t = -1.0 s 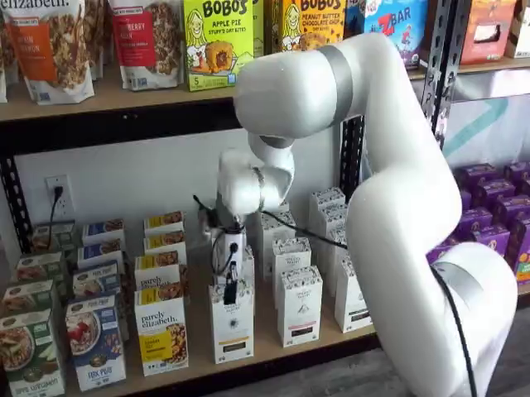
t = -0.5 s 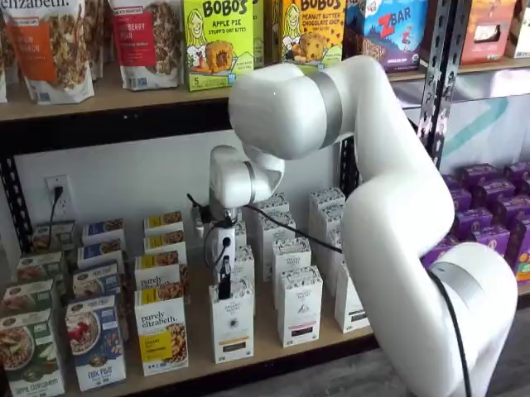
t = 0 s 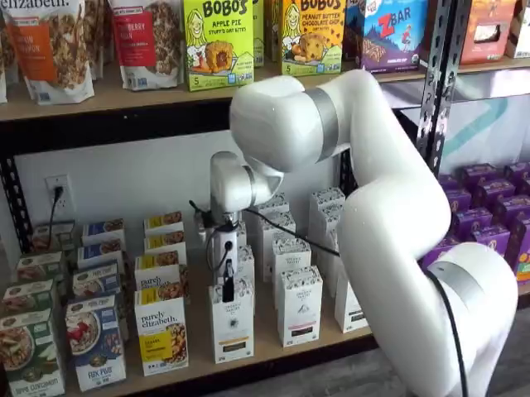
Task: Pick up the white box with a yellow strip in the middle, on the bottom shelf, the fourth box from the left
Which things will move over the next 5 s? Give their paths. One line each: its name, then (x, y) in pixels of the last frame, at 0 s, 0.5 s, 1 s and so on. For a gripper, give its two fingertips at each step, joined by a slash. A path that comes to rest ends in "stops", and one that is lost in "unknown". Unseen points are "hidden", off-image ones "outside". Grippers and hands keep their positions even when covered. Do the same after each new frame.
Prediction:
white box with yellow stripe: (232, 321) (232, 321) (232, 321) (232, 321) (232, 321) (233, 322) (235, 325) (236, 328) (237, 332) (236, 336) (236, 340)
gripper: (228, 297)/(223, 275) (227, 302)/(222, 280) (228, 308)/(223, 285) (231, 311)/(225, 289) (233, 311)/(228, 294) (234, 309)/(231, 296) (236, 310)/(232, 297) (238, 312)/(234, 299) (239, 313)/(235, 300) (239, 315)/(235, 301) (238, 321)/(234, 307)

